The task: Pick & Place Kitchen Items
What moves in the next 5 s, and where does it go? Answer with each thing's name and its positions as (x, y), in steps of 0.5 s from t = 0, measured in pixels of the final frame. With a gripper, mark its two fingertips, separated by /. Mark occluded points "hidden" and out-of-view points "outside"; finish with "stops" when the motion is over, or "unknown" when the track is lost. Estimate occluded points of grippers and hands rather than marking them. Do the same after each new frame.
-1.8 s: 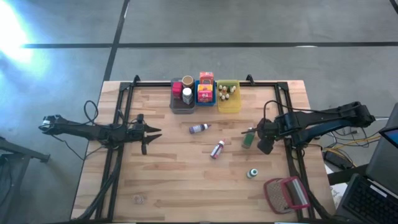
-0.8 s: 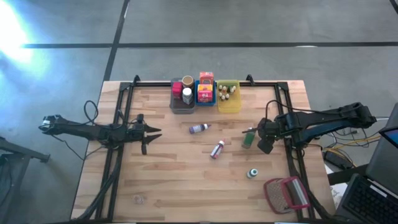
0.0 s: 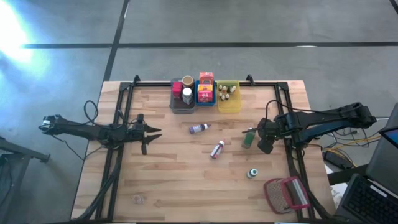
brown food coloring bottle: hidden (257, 133) (249, 117) (241, 100) (236, 91) (234, 90) hidden hidden hidden hidden hidden
robot's right gripper: (264, 139)/(266, 135) (260, 134)/(263, 131) (254, 119)/(257, 115) (243, 103)/(245, 99) (238, 96)/(240, 93) (235, 93)/(237, 90) (233, 92)/(235, 89) stops

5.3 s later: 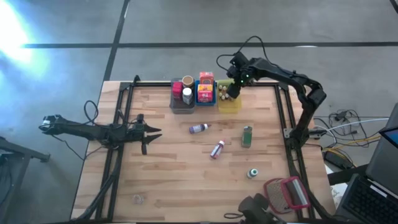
robot's right gripper: (231, 90)/(234, 86) (232, 87)/(235, 82) (238, 96)/(240, 92) (242, 112)/(243, 108) (244, 129)/(245, 123) (249, 147)/(249, 143) (256, 162)/(257, 157) (256, 175)/(257, 170) stops

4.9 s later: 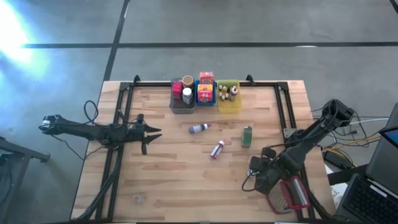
teal food coloring bottle: (252, 173) (252, 173) (252, 173) (252, 173) (252, 173) (251, 171) (244, 161) (235, 144) (231, 122) (234, 105) (235, 99)
robot's right gripper: (255, 175)/(256, 169) (255, 176)/(256, 168) (252, 172)/(254, 166) (252, 171)/(254, 166) (253, 171)/(254, 166) (252, 170)/(253, 165) (245, 162)/(246, 157) (235, 147)/(236, 142) (232, 123)/(233, 118) (235, 104)/(238, 100) (234, 97)/(237, 93)

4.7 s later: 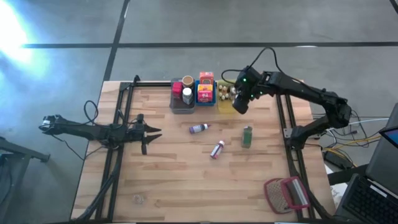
robot's right gripper: (236, 100)/(239, 96) (234, 97)/(237, 94) (235, 96)/(237, 93) (233, 97)/(236, 94) (233, 97)/(236, 95) (234, 98)/(236, 95) (234, 99)/(236, 96) (233, 99)/(236, 95) (231, 94)/(235, 89) (239, 96)/(241, 93) (241, 114)/(241, 113)

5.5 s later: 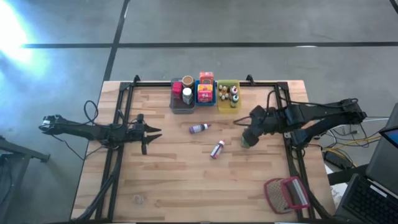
green sprinkles jar: (247, 137) (247, 137) (247, 137) (247, 137) (247, 137) (247, 137) (247, 137) (248, 141) (227, 139) (205, 138) (184, 142)
robot's right gripper: (250, 126)/(250, 126) (267, 132)/(269, 132) (258, 132)/(267, 133) (248, 125)/(259, 127) (245, 129)/(257, 129) (242, 130)/(253, 130) (243, 132)/(251, 131) (242, 134)/(249, 133) (223, 130)/(230, 127) (199, 133)/(203, 126) (178, 144)/(181, 136)

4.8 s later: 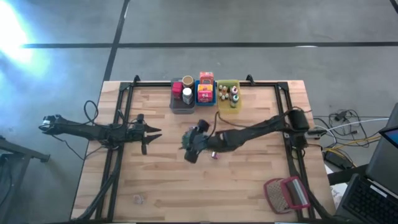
green sprinkles jar: (187, 140) (180, 145) stops
robot's right gripper: (183, 141)/(186, 132) (174, 147)/(178, 138) (174, 146)/(178, 136) (198, 132)/(202, 125) (234, 128)/(235, 125) (242, 132)/(242, 132) (243, 133)/(244, 131) (243, 134)/(244, 130) stops

